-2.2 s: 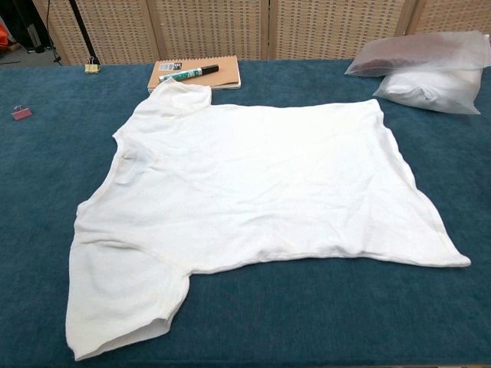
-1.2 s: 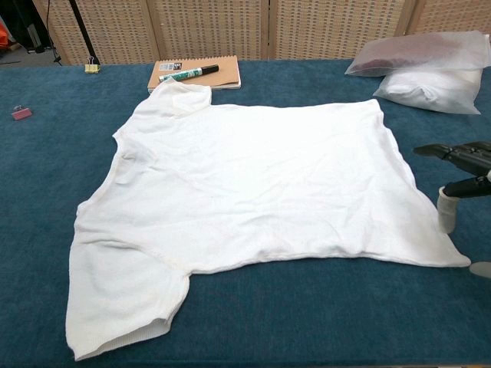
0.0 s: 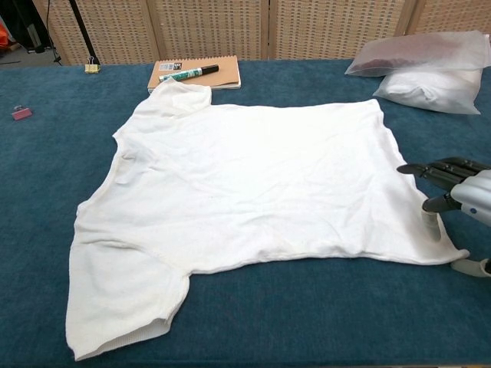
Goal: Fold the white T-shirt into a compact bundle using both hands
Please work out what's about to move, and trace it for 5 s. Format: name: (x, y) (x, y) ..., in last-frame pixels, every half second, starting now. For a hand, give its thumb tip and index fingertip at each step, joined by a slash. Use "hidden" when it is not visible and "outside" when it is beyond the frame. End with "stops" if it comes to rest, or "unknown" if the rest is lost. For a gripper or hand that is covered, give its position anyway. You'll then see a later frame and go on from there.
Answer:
left robot hand: outside outside outside outside (6, 318)/(27, 258) (33, 353)/(73, 292) (61, 360)/(93, 303) (79, 358)/(105, 310) (88, 346)/(107, 316) (88, 330)/(97, 318) (74, 316)/(77, 313)
right robot hand: (452, 265)/(436, 240) (450, 264)/(438, 250) (445, 257)/(441, 250) (445, 256)/(443, 249) (444, 256)/(442, 248) (444, 256)/(442, 248) (445, 254)/(442, 247) (445, 251)/(444, 244) (446, 248)/(445, 242) (448, 240)/(448, 233) (447, 236)/(446, 228)

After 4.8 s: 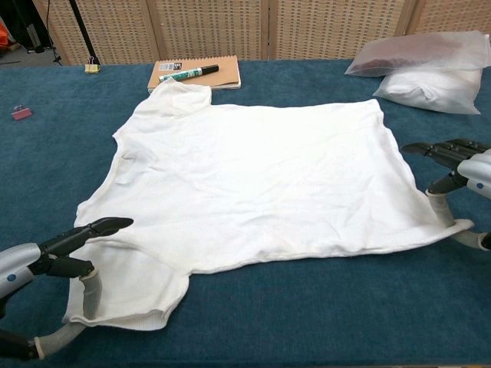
white T-shirt: (242, 192) (240, 191) (234, 200) (229, 227) (227, 242) (226, 234) (227, 194) (238, 178) (238, 176) (234, 176) (234, 176)
left robot hand: (87, 320)/(90, 317) (55, 311)/(57, 307) (0, 340)/(0, 333) (0, 366)/(0, 366) (0, 355)/(0, 354) (7, 268)/(7, 261) (45, 116)/(45, 111) (81, 93)/(82, 88) (89, 90)/(89, 85) (82, 89)/(83, 84) (89, 87)/(91, 82)
right robot hand: (450, 232)/(450, 225) (443, 241)/(441, 233) (445, 279)/(447, 271) (459, 333)/(461, 326) (467, 353)/(469, 349) (444, 270)/(445, 263) (424, 177)/(428, 170) (410, 152)/(414, 145) (397, 148)/(397, 137) (394, 158)/(373, 128) (454, 120)/(433, 36)

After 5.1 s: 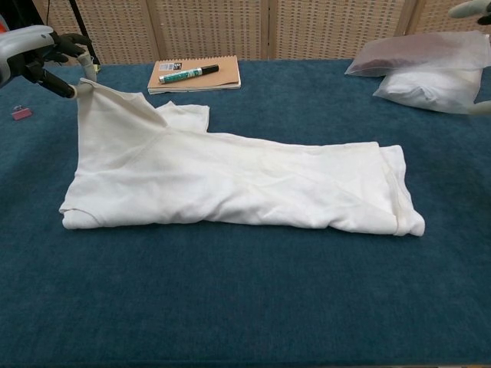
white T-shirt: (235, 176) (239, 173) (242, 172) stops
left robot hand: (91, 87)/(93, 82) (109, 84)/(110, 80) (127, 89)/(129, 84) (149, 102)/(156, 59) (125, 92)/(136, 30) (51, 146)/(68, 118) (60, 173)/(84, 138) (80, 182)/(104, 144) (96, 169)/(116, 142) (102, 165)/(120, 145) (104, 168)/(115, 153)

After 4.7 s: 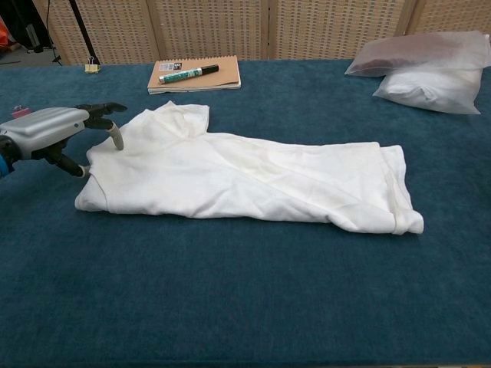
white T-shirt: (245, 173) (244, 173) (217, 171) (123, 166) (88, 163) (120, 163) (150, 163) (162, 166) stops
left robot hand: (103, 169)/(121, 149) (104, 167)/(110, 156) (74, 155)/(79, 143) (0, 142)/(0, 130) (0, 111)/(0, 101) (83, 108)/(86, 97) (165, 112)/(170, 102) (204, 141)/(217, 126) (209, 141)/(230, 86) (166, 139)/(187, 57) (194, 176)/(221, 97)

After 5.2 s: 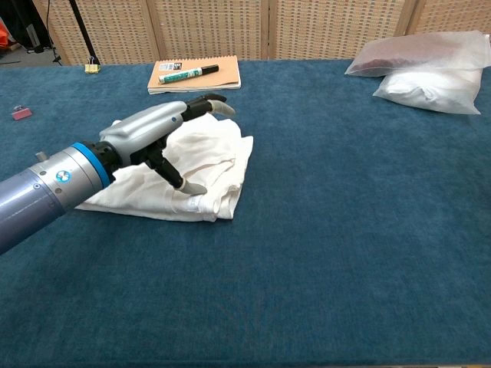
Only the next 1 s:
left robot hand: (206, 191)/(234, 113) (203, 169)/(227, 87) (21, 95)/(27, 0)

